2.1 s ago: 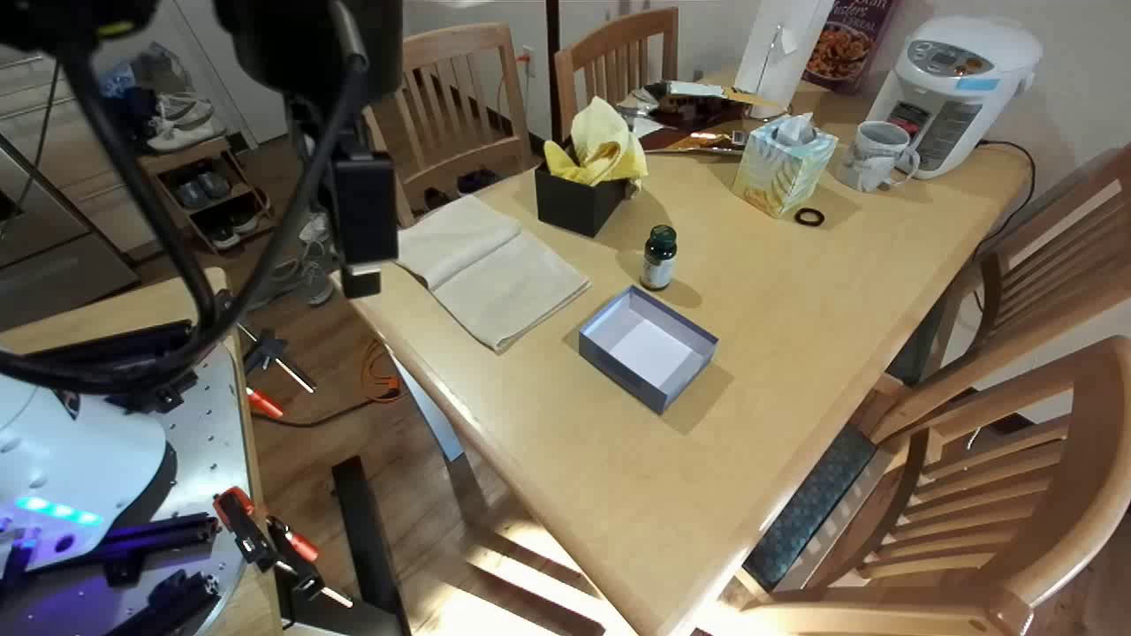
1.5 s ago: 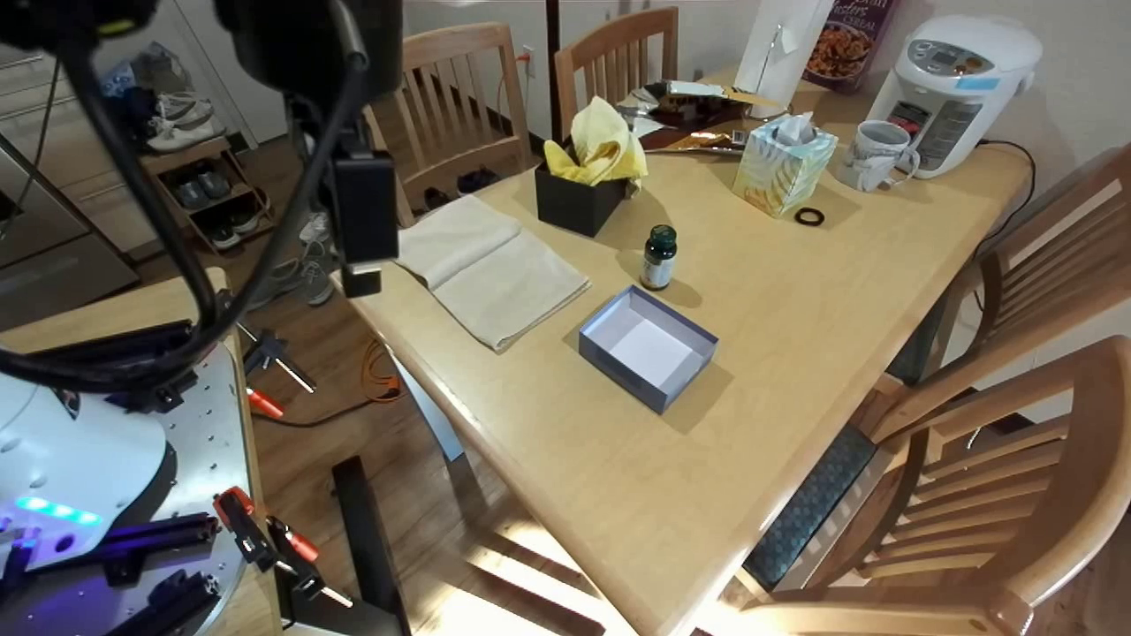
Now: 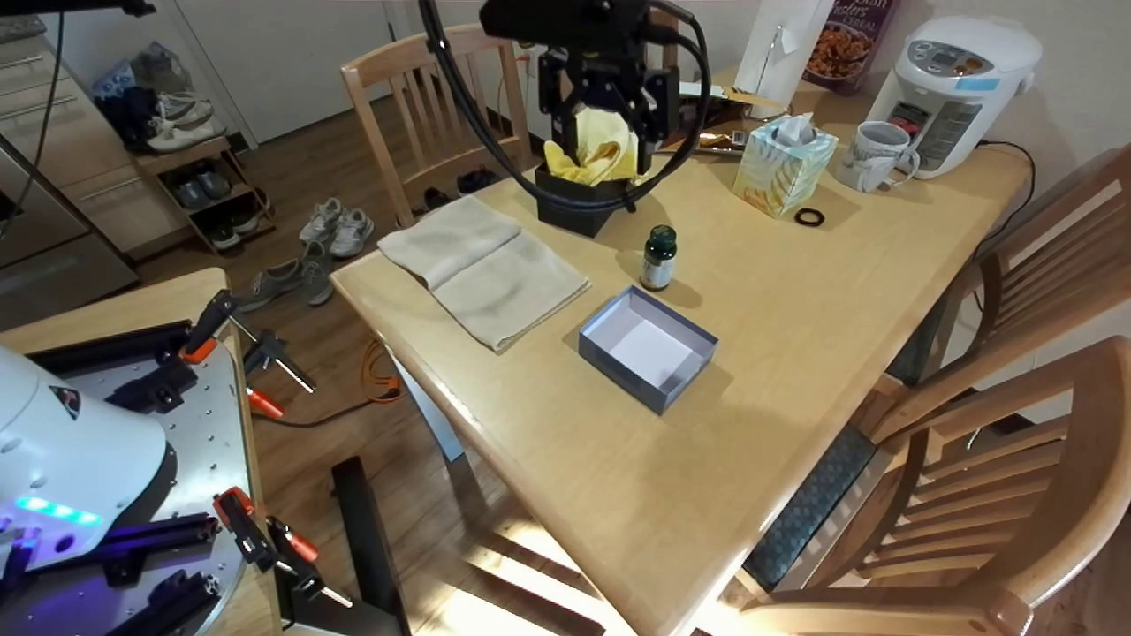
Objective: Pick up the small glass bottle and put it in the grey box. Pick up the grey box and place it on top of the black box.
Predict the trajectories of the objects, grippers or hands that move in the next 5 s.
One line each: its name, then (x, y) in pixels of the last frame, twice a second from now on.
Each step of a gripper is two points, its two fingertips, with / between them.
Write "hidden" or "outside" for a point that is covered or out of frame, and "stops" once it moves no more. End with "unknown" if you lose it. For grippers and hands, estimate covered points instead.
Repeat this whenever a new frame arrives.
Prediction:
gripper: (641, 170)/(575, 153) (647, 173)/(585, 152) (631, 174)/(566, 155) (582, 157)/(515, 143) (589, 157)/(522, 145) (610, 74)/(531, 59) (634, 42)/(551, 28) (633, 44)/(551, 29) (680, 90)/(604, 80) (709, 175)/(644, 165) (703, 220)/(647, 199)

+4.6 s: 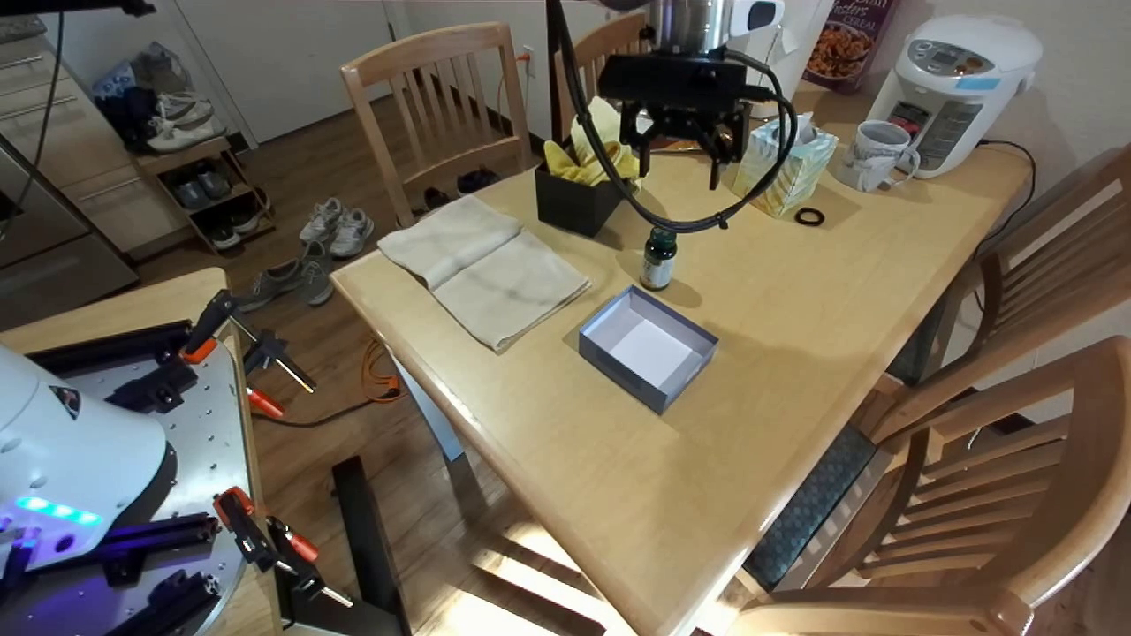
small dark glass bottle: (659, 258) (659, 258) (659, 258) (659, 258) (659, 258) (660, 259) (663, 260) (666, 260) (688, 244) (694, 238) (668, 254)
gripper: (711, 186)/(648, 175) (698, 226)/(644, 202) (678, 239)/(632, 207) (676, 243)/(632, 214) (699, 245)/(650, 223) (695, 246)/(647, 223) (681, 263)/(650, 246) (677, 262)/(652, 247) (696, 247)/(669, 232) (711, 236)/(682, 220) (681, 259)/(652, 240)

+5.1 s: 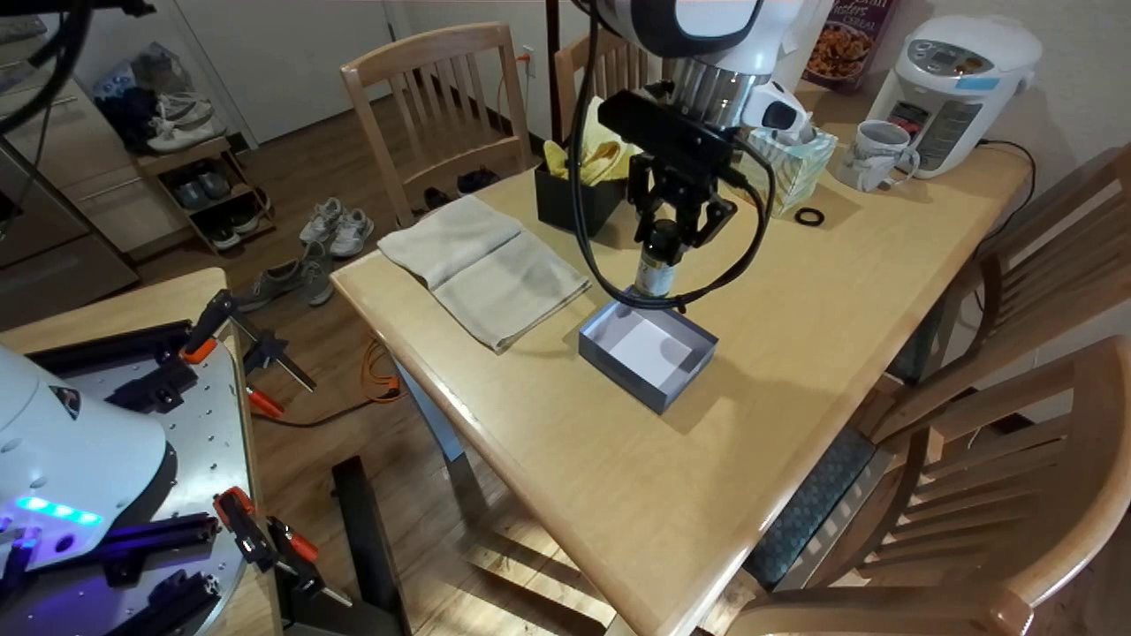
small dark glass bottle: (659, 260) (618, 283) (621, 296) (631, 307) (638, 324) (647, 335) stops
gripper: (671, 263)/(643, 242) (624, 285)/(600, 262) (628, 301)/(604, 278) (640, 312)/(615, 289) (643, 328)/(619, 305) (660, 341)/(634, 321) (675, 337)/(631, 303) (679, 322)/(632, 287) (654, 271)/(605, 238) (625, 236)/(577, 209) (623, 263)/(577, 236)

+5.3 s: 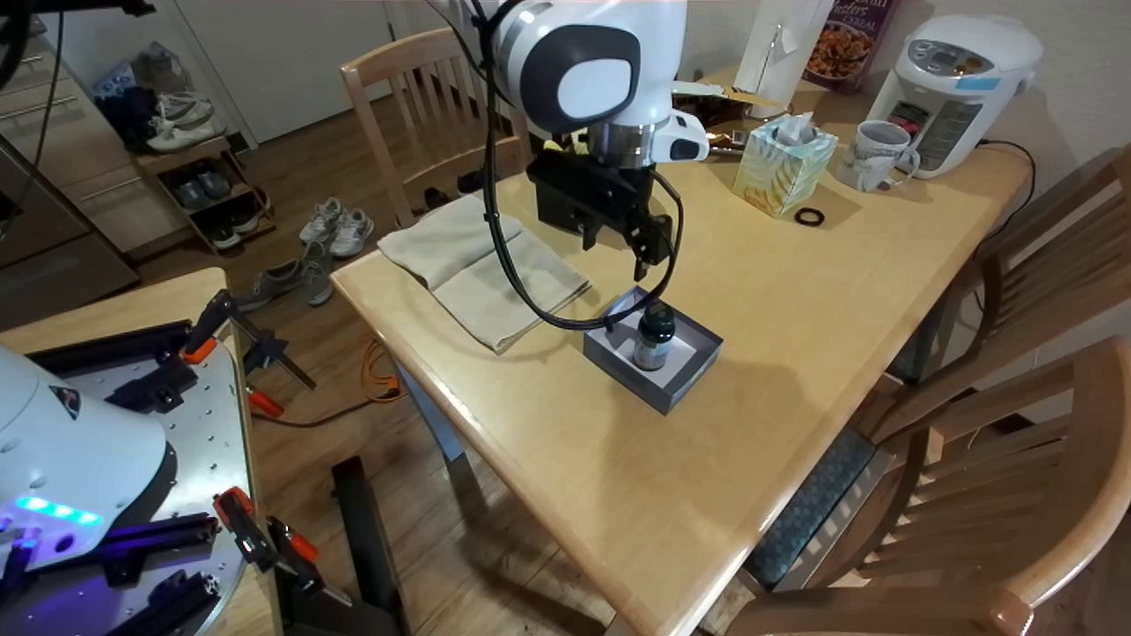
small dark glass bottle: (654, 336) (658, 342) (661, 345) (663, 346) (662, 343) (658, 338) (656, 336) (674, 330) (682, 296) (672, 241) (656, 182)
grey open box: (652, 350) (656, 355) (659, 357) (662, 358) (660, 356) (656, 350) (654, 348) (672, 342) (680, 310) (669, 259) (653, 203)
gripper: (638, 277)/(591, 249) (639, 308)/(596, 278) (641, 323)/(599, 291) (634, 321)/(595, 286) (629, 325)/(599, 296) (629, 311)/(617, 300) (625, 305)/(624, 304) (643, 297)/(642, 296) (651, 278)/(649, 278) (631, 230)/(630, 229) (619, 169)/(618, 169)

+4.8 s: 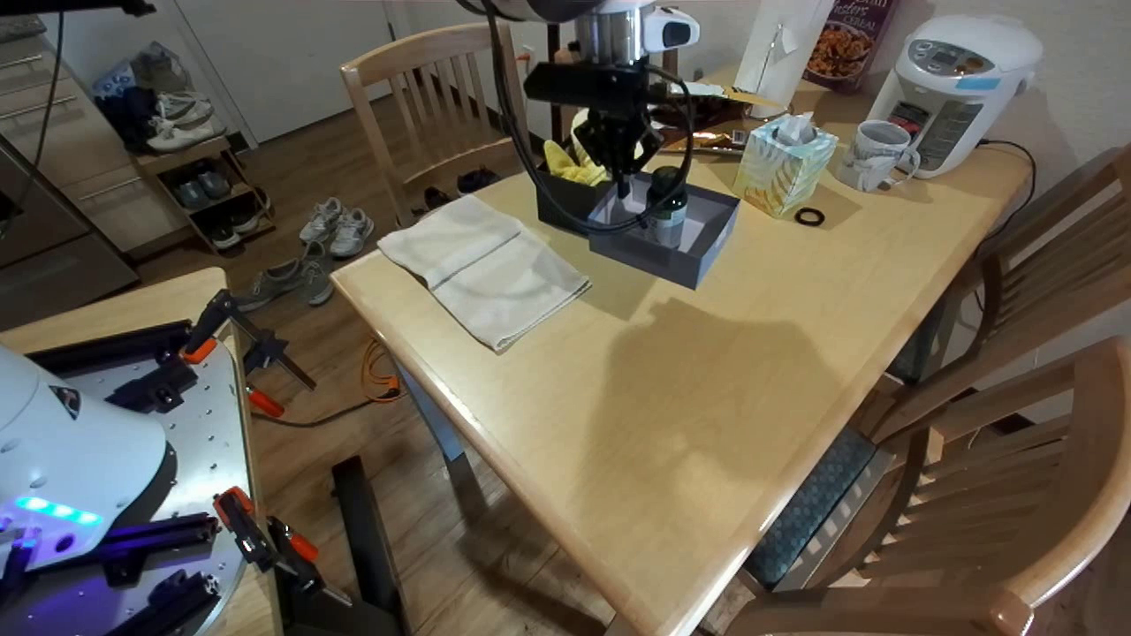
small dark glass bottle: (666, 208) (641, 142) (620, 97) (605, 91) (593, 91) (588, 104) (584, 110) (581, 114) stops
grey open box: (663, 228) (638, 166) (619, 125) (602, 115) (590, 114) (586, 127) (584, 131) stops
gripper: (623, 197)/(622, 196) (601, 130)/(600, 130) (577, 103)/(576, 103) (563, 91)/(562, 91) (554, 94)/(552, 94) (551, 106)/(550, 105) (552, 117)/(551, 117) (552, 122)/(551, 122) (557, 128)/(544, 123) (570, 130)/(537, 117) (589, 102)/(544, 91)

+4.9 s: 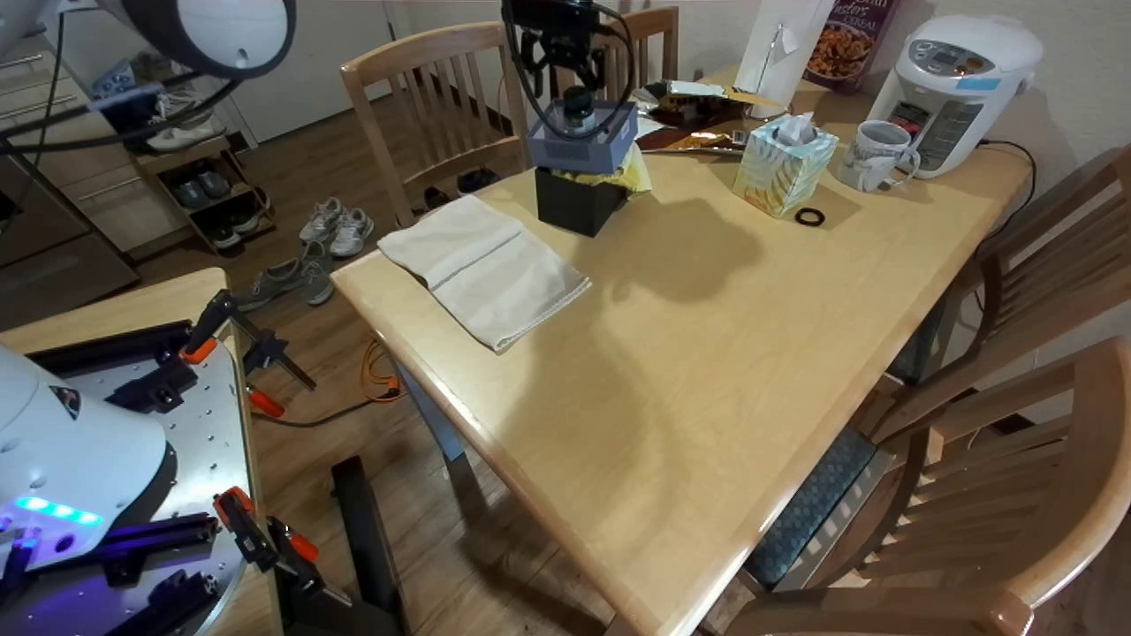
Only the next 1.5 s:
gripper: (587, 108)/(542, 96) (610, 49)/(561, 47) (644, 7)/(588, 8) (685, 42)/(625, 34)

